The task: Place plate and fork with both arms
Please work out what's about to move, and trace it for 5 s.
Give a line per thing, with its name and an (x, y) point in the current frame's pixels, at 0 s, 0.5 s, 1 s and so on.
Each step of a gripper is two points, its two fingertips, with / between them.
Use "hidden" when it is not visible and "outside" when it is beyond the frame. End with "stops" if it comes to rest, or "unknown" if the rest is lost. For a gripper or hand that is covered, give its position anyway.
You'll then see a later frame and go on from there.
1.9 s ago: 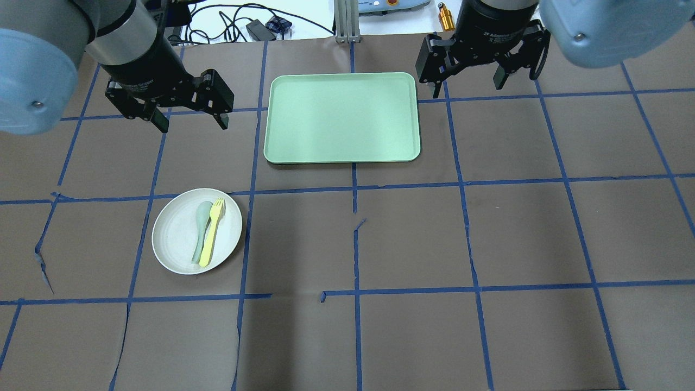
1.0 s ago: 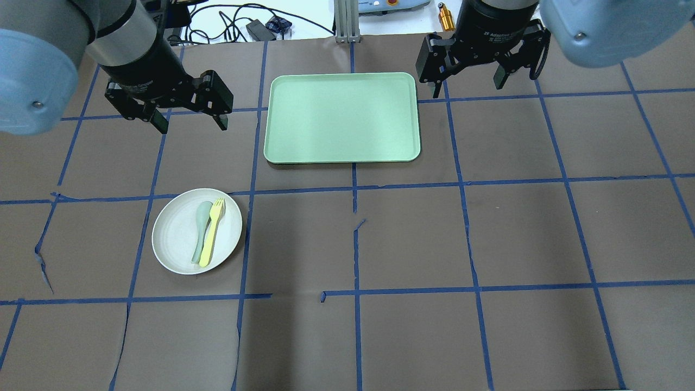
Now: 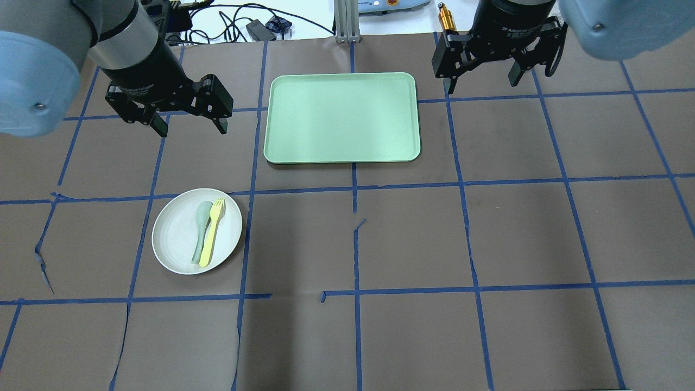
white round plate: (197, 231) (197, 231) (197, 231) (197, 231) (197, 231) (197, 232) (199, 232) (211, 215) (249, 169) (296, 121) (326, 107)
yellow plastic fork: (212, 231) (212, 231) (212, 231) (212, 231) (212, 231) (212, 232) (214, 232) (225, 217) (261, 172) (306, 124) (335, 110)
pale green spoon: (201, 230) (201, 230) (201, 230) (201, 230) (201, 230) (201, 231) (203, 231) (214, 215) (250, 171) (296, 126) (326, 113)
robot's left gripper: (168, 132)/(223, 128) (169, 132)/(223, 128) (169, 132)/(223, 128) (159, 151)/(210, 146) (141, 207)/(180, 202) (144, 232)/(172, 228) (158, 238)/(167, 237) (164, 223)/(167, 223) (206, 175)/(208, 174) (257, 121)/(259, 121) (291, 113)/(292, 113)
robot's right gripper: (451, 89)/(509, 82) (455, 91)/(513, 85) (451, 93)/(509, 87) (450, 93)/(508, 87) (450, 96)/(508, 90) (449, 101)/(506, 94) stops

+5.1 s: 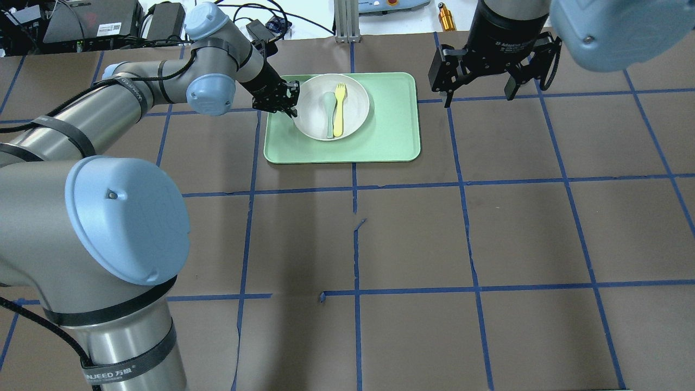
robot's left gripper: (293, 114)/(294, 113) (269, 110)/(284, 107) (209, 98)/(252, 91) (177, 127)/(230, 118) (174, 141)/(228, 132) stops
robot's right gripper: (448, 102)/(505, 96) (447, 101)/(505, 95) (447, 101)/(505, 95) (447, 100)/(504, 94) (421, 90)/(474, 82) (359, 84)/(401, 79) (338, 89)/(373, 91) (334, 106)/(364, 107) (337, 113)/(365, 113) (339, 115)/(364, 114) (335, 117)/(358, 116)

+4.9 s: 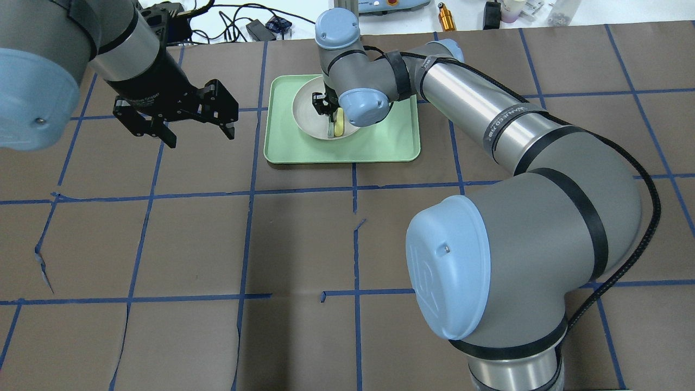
yellow plastic fork: (340, 110) (340, 110) (341, 110) (344, 110) (345, 111) (354, 99) (381, 101) (390, 112) stops
robot's right gripper: (335, 117)/(359, 116) (336, 117)/(359, 116) (337, 118)/(358, 116) (341, 120)/(355, 119) (344, 122)/(352, 121) (348, 109)/(356, 108) (379, 111)/(387, 111) (385, 123)/(393, 123) (383, 121)/(405, 120) (391, 96)/(433, 93) (421, 88)/(475, 86)

